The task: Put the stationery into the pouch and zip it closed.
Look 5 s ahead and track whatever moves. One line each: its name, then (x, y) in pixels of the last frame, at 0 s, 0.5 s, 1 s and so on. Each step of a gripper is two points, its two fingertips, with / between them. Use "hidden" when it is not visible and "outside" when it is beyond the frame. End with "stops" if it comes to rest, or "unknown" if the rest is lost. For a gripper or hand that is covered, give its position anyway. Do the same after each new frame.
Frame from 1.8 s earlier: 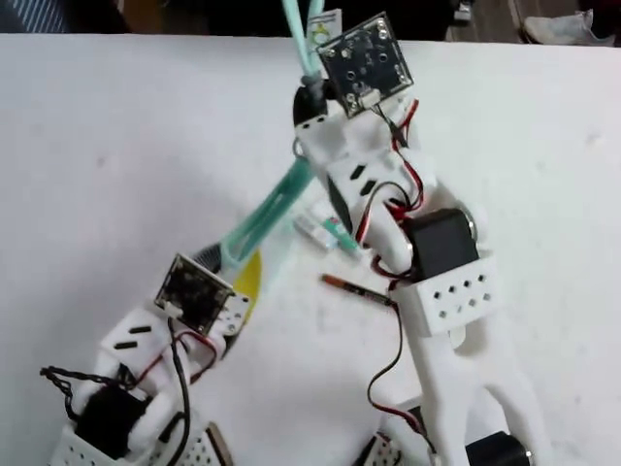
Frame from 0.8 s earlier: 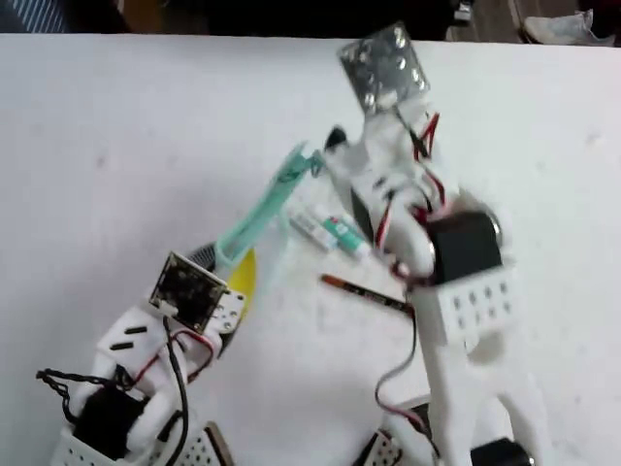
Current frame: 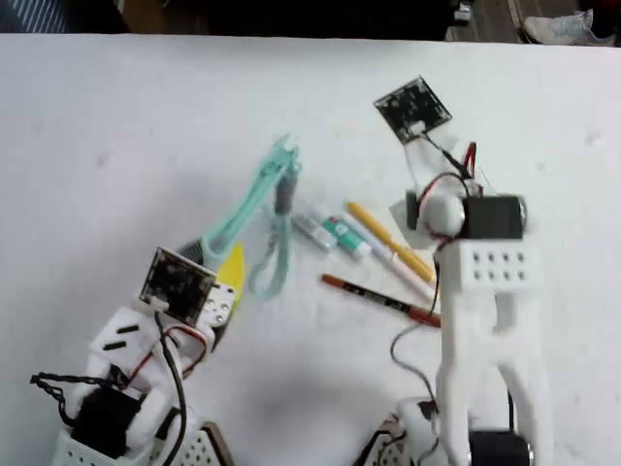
yellow pen: (391, 242) (391, 242) (389, 237) (397, 226) (396, 224) (402, 177) (414, 142) (369, 136) (310, 133) (220, 157) (217, 183)
left gripper: (213, 238)/(240, 242) (211, 237)/(238, 240) (211, 237)/(238, 240) (215, 235)/(251, 246) (222, 232)/(270, 253) stops
right gripper: (402, 198)/(441, 184) (380, 228)/(413, 216) (379, 234)/(404, 222) (391, 228)/(405, 219) (391, 226)/(403, 219) (397, 180)/(410, 173) (408, 149)/(425, 143) (360, 142)/(379, 133) (298, 136)/(318, 122) (209, 161)/(226, 147) (207, 189)/(224, 177)

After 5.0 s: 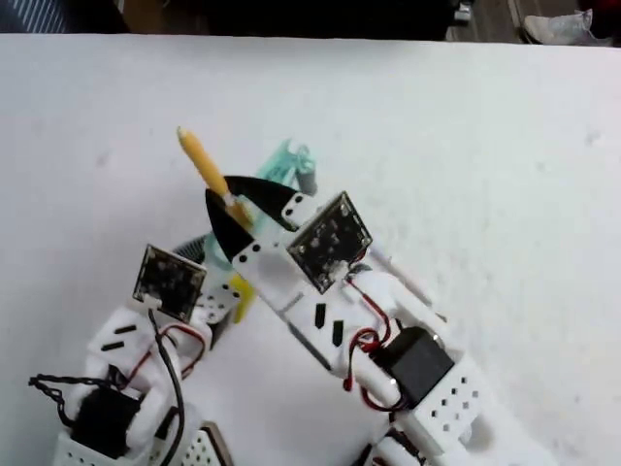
pale lavender and pink pen: (384, 260) (384, 260) (384, 260) (384, 260) (384, 260) (384, 259) (383, 257) (385, 256) (391, 249) (400, 241) (408, 213)
left gripper: (217, 233)/(266, 251) (211, 232)/(262, 249) (205, 231)/(258, 246) stops
right gripper: (207, 189)/(224, 177) (273, 184)/(297, 175) (338, 178)/(369, 173) (386, 193)/(421, 189) (372, 246)/(401, 236) (371, 254)/(391, 245) (373, 253)/(387, 246) (377, 253)/(390, 246) (384, 247)/(397, 242) (391, 234)/(406, 230) (396, 204)/(412, 200)

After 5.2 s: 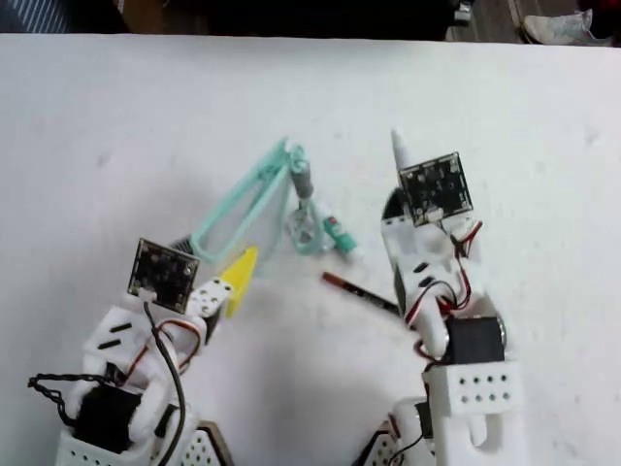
teal mesh zipper pouch: (246, 214) (246, 214) (246, 214) (246, 214) (246, 214) (246, 216) (244, 217) (235, 216) (230, 216) stops
pale lavender and pink pen: (409, 195) (379, 148) (326, 160) (318, 163) (231, 149) (218, 201) hidden hidden hidden hidden hidden
left gripper: (201, 233)/(257, 247) (201, 233)/(256, 247) (201, 233)/(255, 247) (201, 233)/(255, 247) (200, 232)/(254, 246) (200, 232)/(254, 246) (200, 231)/(252, 243) (190, 227)/(246, 237) (184, 225)/(243, 233) stops
right gripper: (398, 188)/(414, 184) (366, 138)/(385, 129) (310, 161)/(337, 144) (301, 164)/(329, 146) (214, 149)/(234, 131) (204, 204)/(219, 185) (224, 209)/(265, 159) (308, 249)/(346, 225) (359, 278)/(394, 267) (361, 287)/(393, 274) (362, 297)/(392, 282)

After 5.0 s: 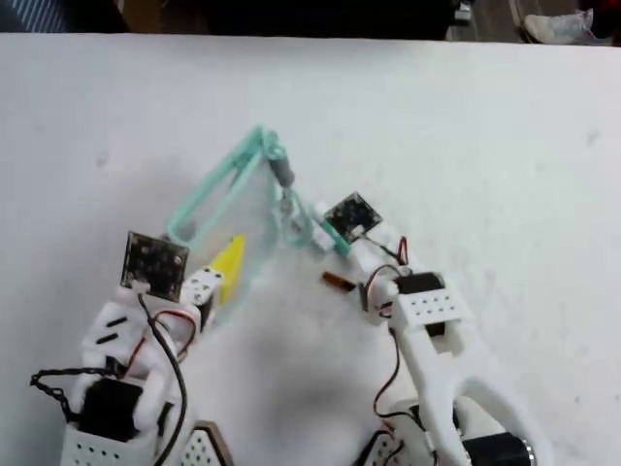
red and black marker: (380, 303) (380, 303) (381, 301) (381, 300) (380, 303) (378, 294) (392, 268) (402, 227) (364, 193) (313, 160) (263, 128)
right gripper: (362, 297)/(392, 282) (358, 300)/(388, 282) (360, 299)/(383, 283) (363, 295)/(377, 285) (364, 296)/(376, 288) (366, 289)/(379, 280) (382, 258)/(396, 254) (394, 215)/(408, 213) (354, 182)/(370, 179) (303, 152)/(320, 147) (251, 122)/(270, 114)

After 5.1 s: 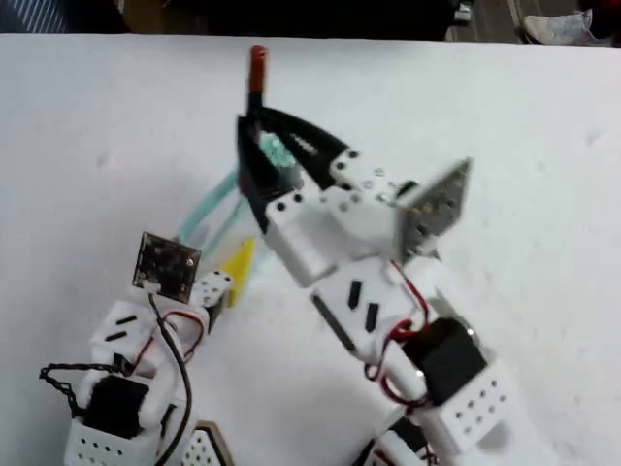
teal mesh zipper pouch: (235, 214) (235, 214) (231, 213) (226, 212) (221, 212) stops
red and black marker: (253, 121) (227, 147) hidden hidden hidden hidden hidden hidden hidden hidden hidden
left gripper: (196, 228)/(253, 237) (196, 228)/(253, 237) (190, 226)/(248, 234) (183, 224)/(242, 231) (176, 221)/(236, 227) stops
right gripper: (241, 116)/(260, 108) (214, 146)/(231, 135) (247, 171)/(269, 160) (296, 195)/(325, 184) (344, 218)/(380, 209) (335, 229)/(366, 218) (328, 238)/(356, 224) (343, 234)/(367, 223) (358, 237)/(382, 227) (360, 237)/(385, 227) (364, 236)/(388, 227)

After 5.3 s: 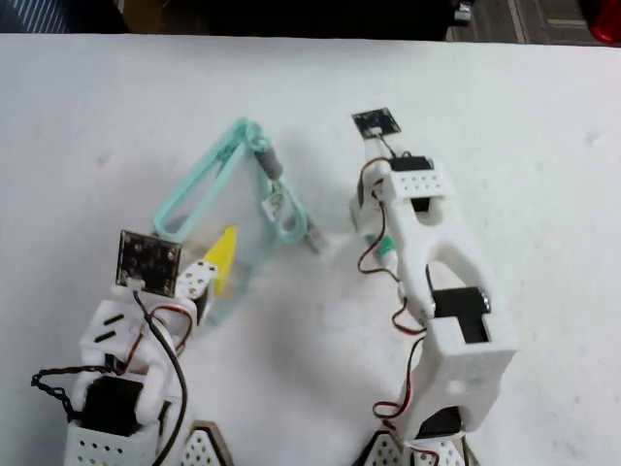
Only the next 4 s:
teal mesh zipper pouch: (220, 212) (220, 212) (220, 212) (222, 212) (228, 214) (229, 216) (229, 216) (232, 216) (235, 216)
green and white glue stick: (379, 242) (377, 245) (376, 241) (370, 223) (345, 166) (277, 167) (207, 165) hidden hidden
left gripper: (176, 221)/(235, 226) (176, 221)/(235, 226) (176, 221)/(235, 226) (178, 222)/(237, 227) (189, 222)/(248, 230) (190, 222)/(256, 233) stops
right gripper: (366, 236)/(390, 227) (363, 237)/(385, 229) (362, 234)/(384, 227) (358, 219)/(381, 211) (332, 166)/(356, 155) (252, 161)/(283, 140) (188, 164)/(216, 139) (203, 174)/(241, 138) (219, 184)/(267, 138)

